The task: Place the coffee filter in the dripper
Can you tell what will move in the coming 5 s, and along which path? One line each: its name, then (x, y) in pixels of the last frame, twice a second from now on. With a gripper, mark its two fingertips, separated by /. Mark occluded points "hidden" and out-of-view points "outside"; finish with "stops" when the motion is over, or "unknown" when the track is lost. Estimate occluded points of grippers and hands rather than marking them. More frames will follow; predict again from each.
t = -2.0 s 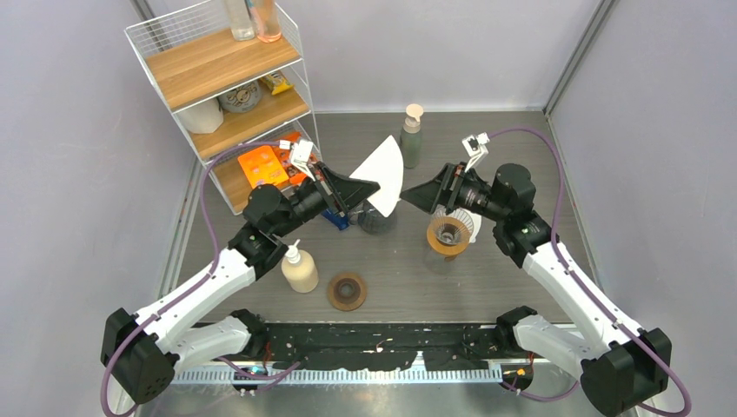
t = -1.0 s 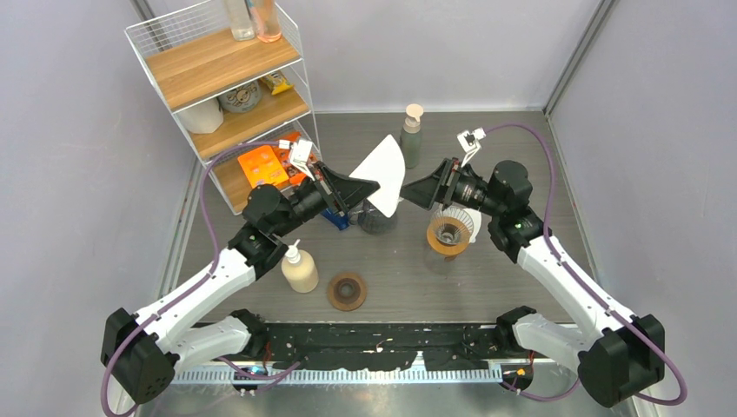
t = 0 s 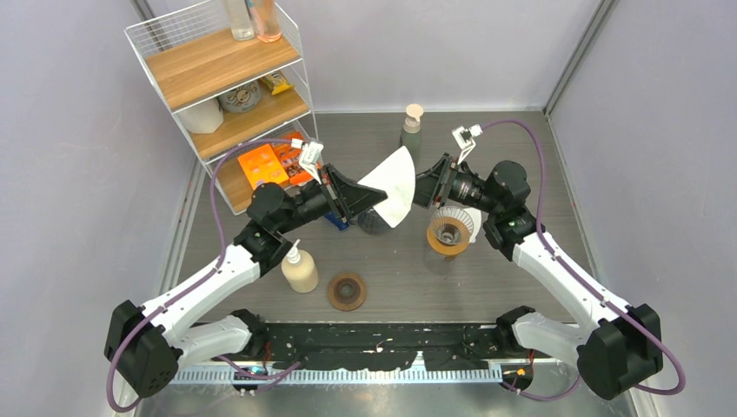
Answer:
robot's left gripper: (386, 192)/(386, 192) (389, 196)/(389, 196) (390, 196)/(390, 196) (382, 189)/(390, 199) (360, 184)/(384, 199) (369, 186)/(398, 201) (360, 184)/(393, 196) (350, 180)/(385, 190) (349, 176)/(385, 186) (354, 181)/(383, 190) (370, 185)/(371, 185)
robot's right gripper: (393, 189)/(398, 184) (397, 189)/(398, 181) (397, 189)/(397, 188) (402, 187)/(402, 187) (398, 184)/(399, 184) (390, 193)/(391, 193) stops

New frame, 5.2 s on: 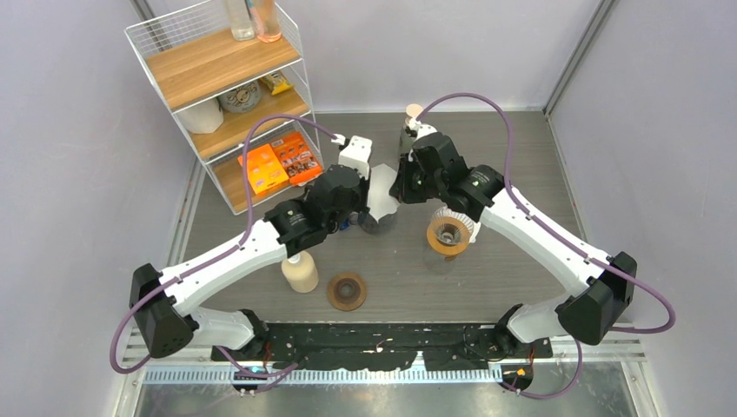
white paper coffee filter: (382, 191) (386, 193) (389, 197) (397, 194) (434, 206) (449, 216) (449, 220) (451, 221) stops
robot's left gripper: (367, 183)/(368, 183) (366, 186)/(367, 186) (371, 190)/(384, 197) (345, 182)/(377, 203) (312, 190)/(346, 197) (302, 199)/(335, 206) stops
robot's right gripper: (391, 193)/(392, 193) (399, 196)/(400, 195) (395, 199)/(396, 199) (416, 197)/(417, 197) (466, 207)/(467, 207) (466, 226)/(467, 225) (465, 225)/(466, 225) (462, 223)/(474, 221) (466, 210)/(484, 209) (458, 211)/(471, 210) (453, 223)/(463, 223)

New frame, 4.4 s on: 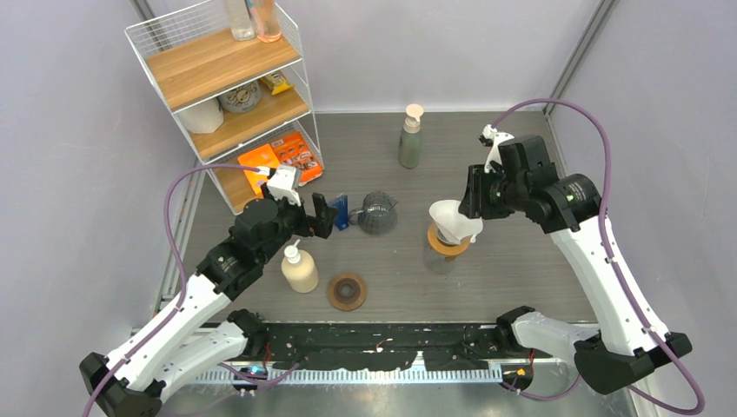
robot's right gripper: (460, 209)/(473, 208) (453, 222)/(463, 222) (446, 225)/(456, 225) (446, 230)/(454, 230) (444, 234)/(451, 233) (443, 236)/(450, 235) (441, 234)/(452, 234) (440, 231)/(454, 231) (443, 229)/(454, 228) (444, 224)/(455, 224) (450, 226)/(461, 225)

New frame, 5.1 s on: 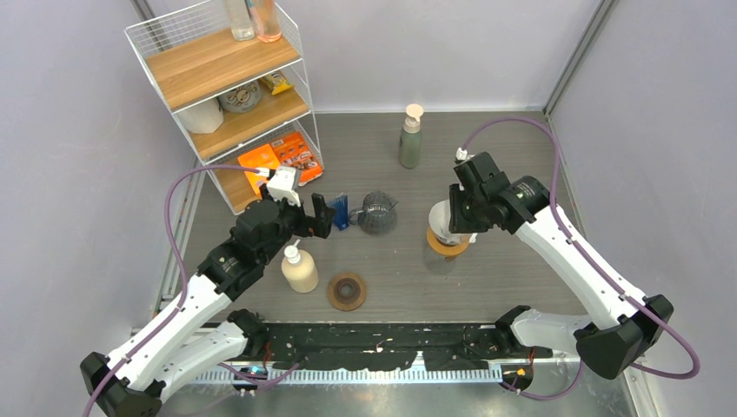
robot's left gripper: (300, 200)/(334, 208) (300, 200)/(334, 208) (299, 200)/(333, 207) (297, 199)/(331, 206) (297, 201)/(331, 208) (309, 205)/(342, 212) (321, 210)/(353, 213) (343, 255)/(372, 264) (347, 288)/(370, 295) (349, 289)/(366, 294) (357, 290)/(358, 290)
robot's right gripper: (450, 229)/(460, 228) (446, 233)/(455, 233) (444, 232)/(453, 232) (448, 206)/(471, 205) (479, 179)/(518, 187) (489, 189)/(524, 202) (488, 199)/(521, 211) stops

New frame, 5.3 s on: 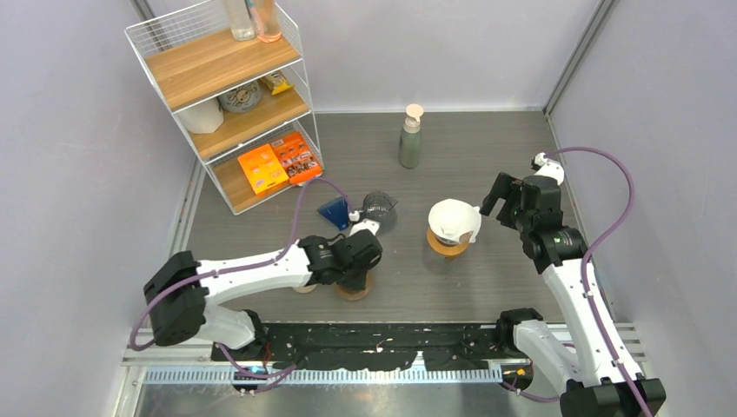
dark brown wooden ring: (354, 281) (361, 237) (369, 226) (376, 223) (384, 216) (393, 191) hidden hidden (384, 194) stops
robot's left gripper: (359, 281)/(360, 281) (362, 236)/(363, 237) (373, 224)/(373, 224) (382, 227)/(382, 228) (382, 227)/(384, 229) (347, 200)/(374, 227) (288, 212)/(322, 214) (269, 229)/(303, 226) stops
robot's right gripper: (486, 200)/(520, 213) (478, 197)/(511, 204) (437, 190)/(463, 177) (393, 212)/(406, 201) (388, 215)/(390, 214) (399, 191)/(403, 189) (388, 166)/(391, 162) (381, 186)/(383, 182) (384, 195)/(385, 191) (384, 200)/(385, 196) (383, 203)/(385, 197)

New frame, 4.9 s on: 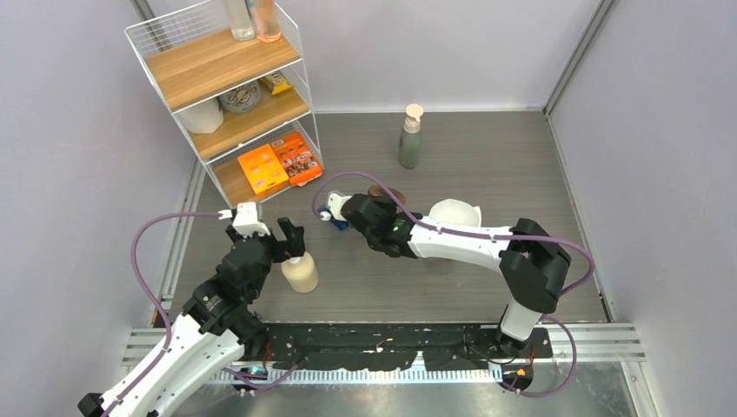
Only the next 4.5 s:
robot's left gripper: (267, 230)/(301, 226) (267, 231)/(301, 227) (268, 231)/(301, 227) (268, 231)/(301, 227) (267, 230)/(301, 226) (269, 229)/(303, 224) (289, 191)/(324, 195) (318, 186)/(344, 201) (327, 185)/(343, 193) (330, 196)/(341, 200)
robot's right gripper: (383, 202)/(385, 196) (380, 212)/(383, 201) (371, 213)/(376, 200) (361, 213)/(368, 198) (350, 204)/(374, 178) (425, 162)/(462, 159) (447, 182)/(484, 179) (440, 194)/(475, 188) stops

